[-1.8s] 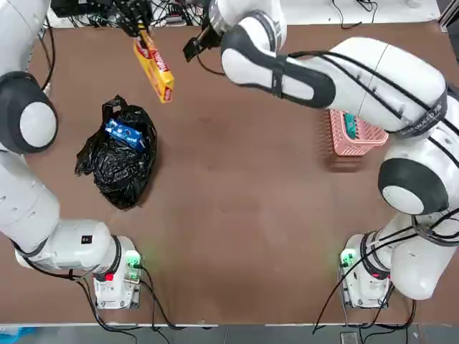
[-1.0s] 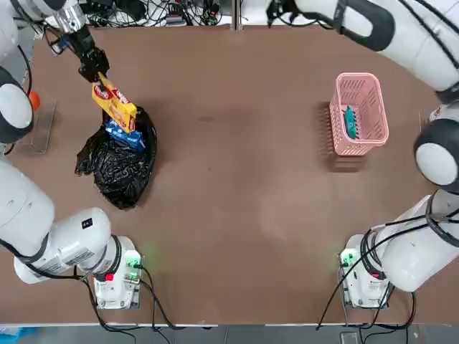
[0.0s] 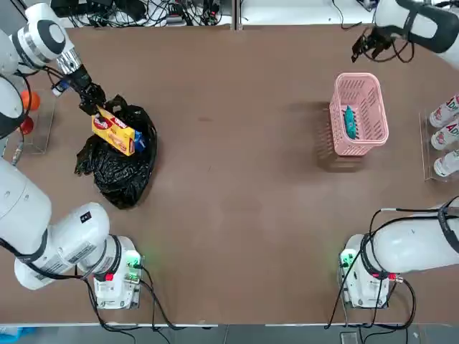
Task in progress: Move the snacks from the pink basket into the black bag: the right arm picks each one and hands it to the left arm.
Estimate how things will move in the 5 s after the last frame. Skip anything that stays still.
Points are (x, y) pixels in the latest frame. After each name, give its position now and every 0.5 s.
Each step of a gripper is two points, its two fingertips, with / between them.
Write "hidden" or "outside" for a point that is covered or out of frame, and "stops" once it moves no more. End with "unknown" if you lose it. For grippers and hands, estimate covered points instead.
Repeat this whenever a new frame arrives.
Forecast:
yellow snack pack: (113, 132) (115, 143) stops
left gripper: (100, 120)/(107, 111) (105, 125)/(115, 113) (100, 120)/(118, 105) (113, 87)/(125, 69) (111, 66)/(127, 47) (90, 42)/(106, 27) (77, 27)/(93, 14) outside outside (93, 29)/(109, 16) (93, 29)/(110, 16)
right gripper: (353, 62)/(357, 52) (349, 81)/(355, 73) (355, 94)/(362, 86) (351, 110)/(360, 105) (349, 118)/(359, 115) (347, 121)/(358, 119) (346, 124)/(357, 122) stops

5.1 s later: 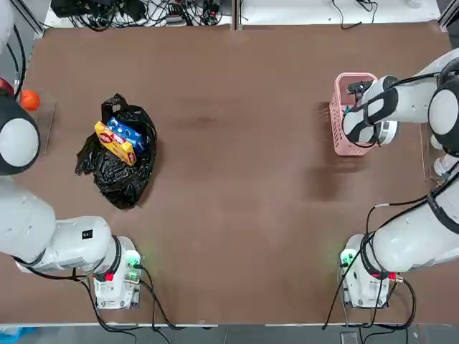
teal snack packet: (350, 123) (349, 123) (349, 121) (349, 118) (350, 115) (360, 86) (359, 78) (345, 57) (308, 37) (271, 27) (243, 26)
left gripper: (93, 29)/(110, 16) (93, 29)/(110, 16) (93, 29)/(110, 16) (93, 29)/(110, 16) (93, 29)/(110, 16) (93, 30)/(110, 17) (94, 30)/(111, 17) (96, 30)/(113, 17) (107, 31)/(125, 17) (133, 31)/(149, 15) (161, 28)/(176, 13)
right gripper: (346, 123)/(354, 123) (347, 122)/(352, 122) (347, 120)/(351, 120) (347, 117)/(351, 117) (346, 115)/(351, 115) (356, 89)/(360, 85) (356, 81)/(360, 77) (341, 60)/(345, 55) (305, 42)/(308, 36) (268, 33)/(271, 27) (240, 30)/(242, 24)

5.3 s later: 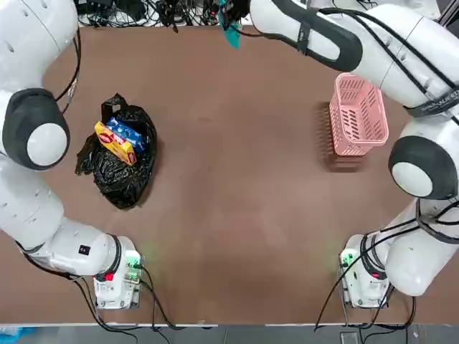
teal snack packet: (229, 27) (222, 34) (214, 42) (208, 48) (207, 49) (203, 48) (184, 46) (151, 58) (138, 85) (124, 111) (112, 139)
left gripper: (177, 32)/(191, 16) (183, 37)/(197, 20) (189, 42)/(204, 24) (195, 46)/(208, 29) (199, 46)/(206, 35) (197, 46)/(202, 38) (178, 44)/(183, 36) (146, 58)/(151, 47) (131, 84)/(137, 74) (116, 110)/(122, 101) (103, 129)/(112, 120)
right gripper: (224, 29)/(227, 23) (217, 35)/(220, 29) (209, 40)/(212, 36) (202, 46)/(206, 41) (201, 47)/(205, 43) (199, 47)/(206, 40) (200, 42)/(207, 31) (225, 30)/(229, 18) (266, 31)/(277, 21) (307, 31)/(324, 23) (347, 33)/(369, 27)

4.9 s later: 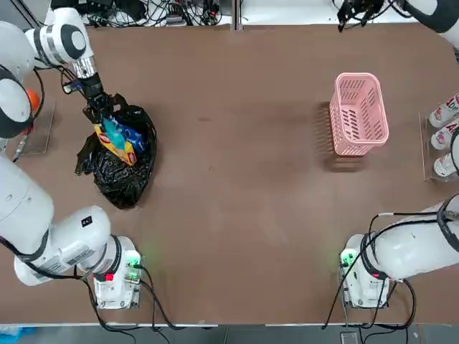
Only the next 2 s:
teal snack packet: (113, 133) (110, 163) stops
left gripper: (104, 131)/(111, 123) (97, 123)/(117, 108) (92, 86)/(111, 70) (81, 50)/(100, 36) outside
right gripper: (340, 32)/(362, 25) (373, 38)/(397, 36) (387, 14)/(413, 11) (391, 5)/(419, 1) (387, 14)/(415, 10)

